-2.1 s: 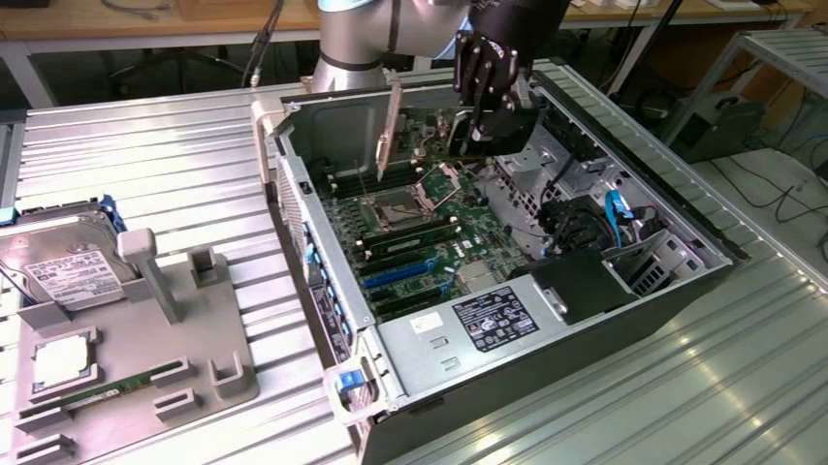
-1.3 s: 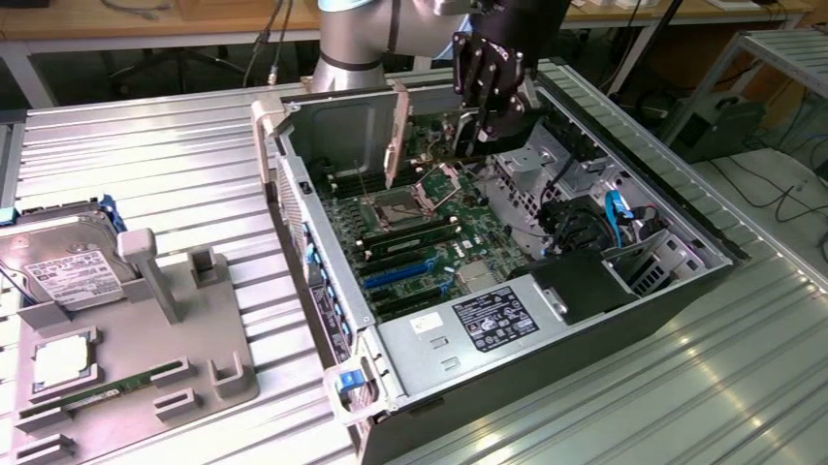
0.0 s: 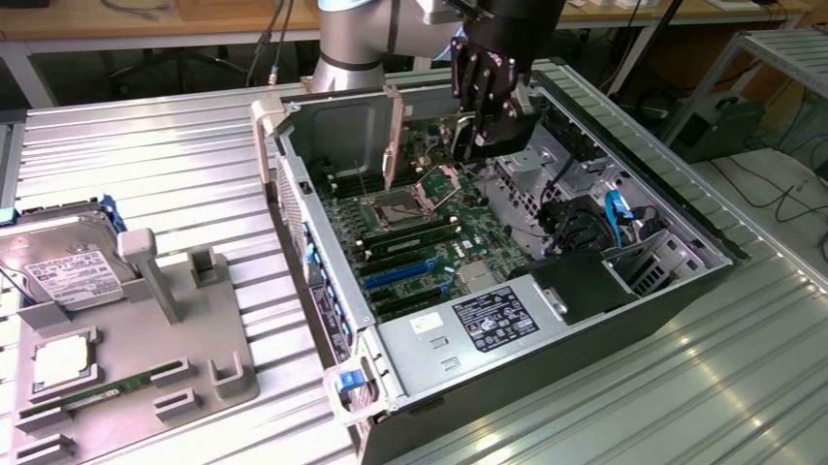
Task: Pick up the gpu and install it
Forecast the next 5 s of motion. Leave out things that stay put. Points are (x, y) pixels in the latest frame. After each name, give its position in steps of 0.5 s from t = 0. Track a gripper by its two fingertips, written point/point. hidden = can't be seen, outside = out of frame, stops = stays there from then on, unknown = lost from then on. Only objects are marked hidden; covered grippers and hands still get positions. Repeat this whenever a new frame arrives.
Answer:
black graphics card with metal bracket: (459, 139) (456, 148) (451, 153) (447, 157) (443, 162) (440, 169) (436, 177) (431, 182) (425, 185) (420, 189) (418, 192)
gripper: (466, 143)/(473, 155) (461, 150)/(469, 162) (455, 155)/(463, 167) (451, 160)/(459, 171) (450, 165)/(457, 176) (447, 173)/(455, 184) (443, 179)/(451, 190) (437, 184)/(444, 195) (429, 189)/(436, 200) (427, 191)/(434, 203) (426, 194)/(433, 206)

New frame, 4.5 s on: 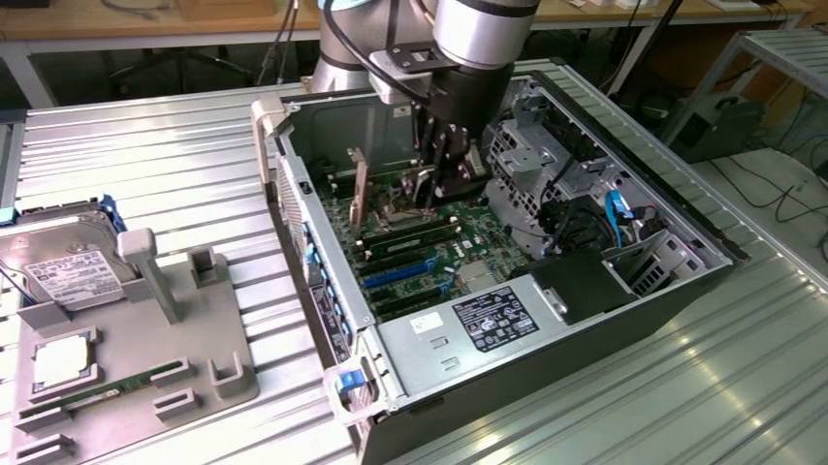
black graphics card with metal bracket: (420, 189) (418, 192) (415, 196) (413, 200) (413, 204) (414, 208) (414, 213) (410, 221) (408, 226) (406, 230) (404, 234)
gripper: (427, 191)/(434, 203) (426, 194)/(433, 206) (421, 199)/(427, 211) (420, 203)/(427, 214) (419, 207)/(426, 218) (421, 212)/(428, 223) (423, 216)/(429, 228) (419, 222)/(425, 234) (417, 228)/(424, 240) (416, 233)/(423, 245) (413, 237)/(420, 249)

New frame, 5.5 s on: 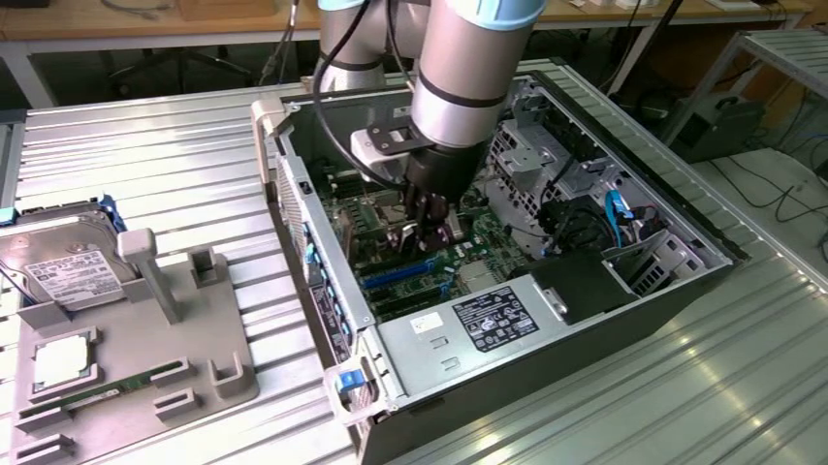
black graphics card with metal bracket: (404, 238) (402, 242) (402, 242) (402, 243) (401, 246) (400, 248) stops

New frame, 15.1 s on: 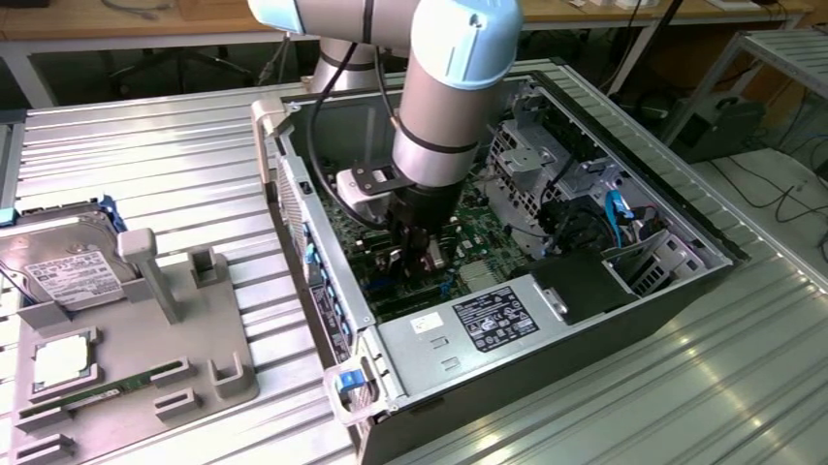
gripper: (398, 262)/(407, 278) (400, 253)/(409, 269) (403, 240)/(412, 257) (405, 230)/(415, 247) (407, 232)/(413, 244) (410, 237)/(410, 238) (410, 238)/(410, 238) (410, 238)/(410, 238) (403, 239)/(403, 240) (390, 243)/(390, 243) (383, 245)/(383, 245)

